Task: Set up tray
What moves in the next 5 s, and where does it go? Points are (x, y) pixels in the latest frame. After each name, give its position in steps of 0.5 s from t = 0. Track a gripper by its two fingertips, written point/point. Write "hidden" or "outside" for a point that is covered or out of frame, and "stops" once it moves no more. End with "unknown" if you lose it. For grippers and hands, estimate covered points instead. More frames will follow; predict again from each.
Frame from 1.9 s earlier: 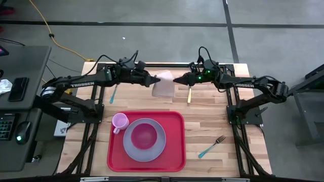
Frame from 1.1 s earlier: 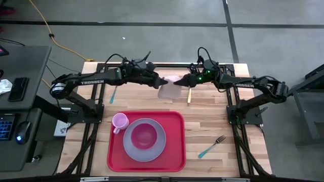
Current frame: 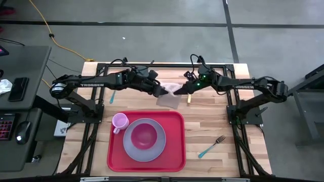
white napkin: (169, 96) (176, 97) (178, 113) (179, 122) (179, 131) (175, 136) (174, 138) (178, 140) (180, 139) (180, 132) (178, 130)
robot's left gripper: (166, 92)/(168, 93) (164, 94)/(167, 95) (163, 95)/(165, 97) (148, 91)/(151, 94) (129, 89)/(133, 92) (128, 88)/(132, 92) stops
robot's right gripper: (173, 93)/(173, 93) (177, 93)/(177, 93) (178, 109)/(178, 109) (178, 121)/(178, 121) (179, 130)/(179, 130) (170, 135)/(170, 135) (171, 137)/(171, 137) (177, 141)/(177, 141) (179, 139)/(179, 139) (180, 129)/(180, 129) (182, 128)/(182, 128)

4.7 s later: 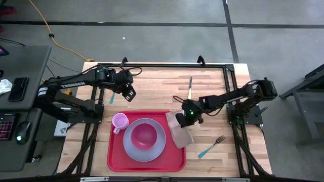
white napkin: (180, 129) (177, 131) (174, 134) (172, 135) (171, 134) (170, 133) (171, 134) (173, 137) stops
robot's right gripper: (181, 128)/(181, 128) (183, 128)/(183, 128) (179, 131)/(179, 131) (175, 133)/(175, 133) (172, 131)/(172, 131) (167, 129)/(167, 129) (170, 133)/(170, 133) (176, 137)/(176, 137) (174, 137)/(175, 137) (174, 140)/(178, 140) (176, 139)/(180, 139)

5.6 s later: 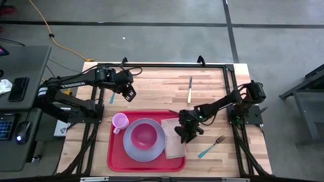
robot's right gripper: (181, 143)/(185, 143) (182, 147)/(186, 147) (183, 149)/(187, 149) (181, 149)/(185, 149) (181, 149)/(183, 149) (181, 148)/(181, 148) (174, 144)/(174, 144) (169, 140)/(169, 140) (171, 142)/(171, 142) (175, 142)/(175, 142) (179, 144)/(179, 144)

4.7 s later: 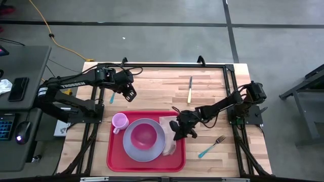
robot's right gripper: (174, 140)/(174, 140) (182, 143)/(182, 143) (183, 145)/(183, 145) (181, 145)/(182, 145) (184, 147)/(187, 146) (181, 146)/(183, 144) (178, 147)/(179, 145) (178, 150)/(178, 146) (176, 154)/(175, 150) stops

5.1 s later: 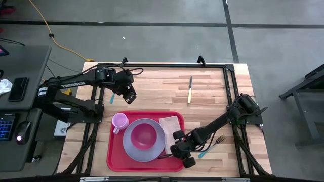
robot's right gripper: (178, 156)/(177, 151) (179, 156)/(177, 151) (177, 156)/(176, 151) (175, 154)/(175, 150) (174, 155)/(174, 155) (174, 154)/(174, 154) (172, 152)/(172, 152) (173, 154)/(173, 154) (173, 150)/(173, 150) (175, 152)/(175, 152) (176, 154)/(176, 154)

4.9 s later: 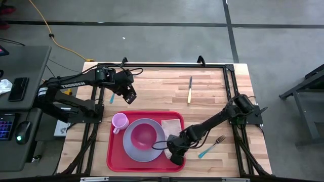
robot's right gripper: (177, 154)/(177, 154) (176, 155)/(176, 155) (174, 159)/(175, 153) (176, 166)/(176, 159) (175, 171)/(175, 165) (173, 173)/(173, 166) (172, 169)/(172, 162) (171, 165)/(171, 159) (169, 166)/(169, 160) (172, 164)/(172, 158) (173, 148)/(173, 142)

